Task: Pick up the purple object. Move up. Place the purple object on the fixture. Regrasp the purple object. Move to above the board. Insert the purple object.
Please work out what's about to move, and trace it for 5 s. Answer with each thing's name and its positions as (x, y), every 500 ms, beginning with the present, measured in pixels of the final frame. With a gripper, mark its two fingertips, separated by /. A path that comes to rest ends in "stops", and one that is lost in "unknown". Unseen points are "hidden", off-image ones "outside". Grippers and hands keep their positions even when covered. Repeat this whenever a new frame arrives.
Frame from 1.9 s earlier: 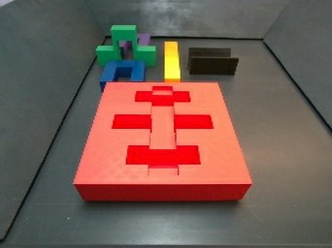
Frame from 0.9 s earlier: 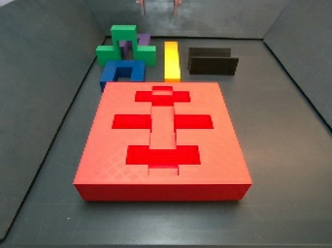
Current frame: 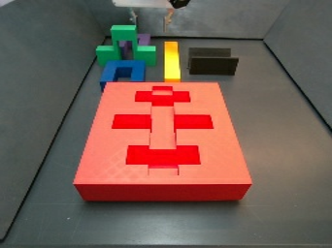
purple U-shaped block: (133, 45) (133, 45) (133, 45) (133, 45) (133, 45) (133, 45) (132, 44) (133, 42) (132, 38) (132, 31) (131, 25)
gripper: (164, 31)/(138, 30) (159, 37)/(133, 36) (159, 40)/(132, 40) (158, 45)/(131, 44) (156, 48)/(129, 47) (156, 50)/(129, 50) (148, 51)/(136, 51) (150, 48)/(138, 48) (150, 47)/(138, 47) (151, 46)/(139, 46) (150, 28)/(137, 28)

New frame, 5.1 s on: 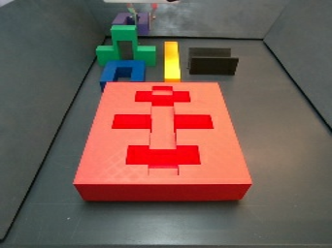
purple U-shaped block: (131, 23) (143, 20) (155, 18) (167, 15) (178, 12) (189, 9) (195, 19) (203, 38) (208, 42) (216, 48) (217, 52)
gripper: (150, 28)/(137, 28) (161, 26)/(148, 26) (174, 22)/(161, 22) (187, 18)/(173, 18) (198, 14)/(184, 15) (212, 9)/(196, 10) (218, 16)/(202, 16) (226, 34)/(210, 34) (231, 38)/(215, 39) (240, 43)/(224, 44) (251, 44)/(217, 46)

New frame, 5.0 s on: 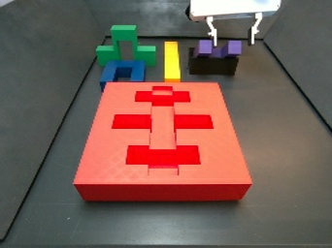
gripper: (251, 44)/(217, 46) (257, 41)/(222, 42) (260, 43)/(224, 43) (260, 40)/(225, 39) (256, 38)/(222, 38) (252, 41)/(218, 42) (251, 42)/(217, 42) (251, 44)/(217, 46) (251, 47)/(218, 49) (246, 49)/(225, 50) (240, 49)/(225, 49)

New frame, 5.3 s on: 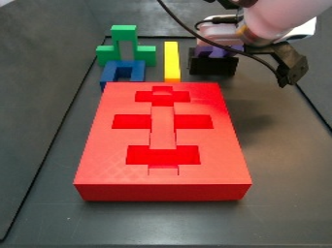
purple U-shaped block: (218, 52) (220, 52) (231, 21) hidden hidden hidden hidden hidden (153, 28) (175, 103) (181, 118)
gripper: (240, 47)/(225, 48) (242, 47)/(227, 48) (254, 19)/(237, 20) outside outside outside outside outside (210, 9)/(172, 9) (226, 89)/(191, 88) (230, 106)/(195, 105)

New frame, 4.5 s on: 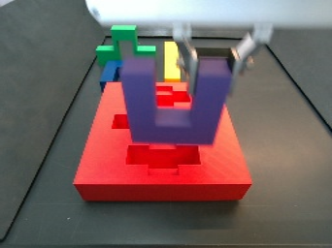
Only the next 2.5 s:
purple U-shaped block: (175, 103) (181, 118) (171, 121) (168, 125) (165, 132) (164, 143)
gripper: (226, 89)/(191, 88) (230, 106)/(195, 105) (217, 110)/(185, 109) (214, 114)/(182, 113) (208, 122)/(178, 121) (204, 134)/(177, 133)

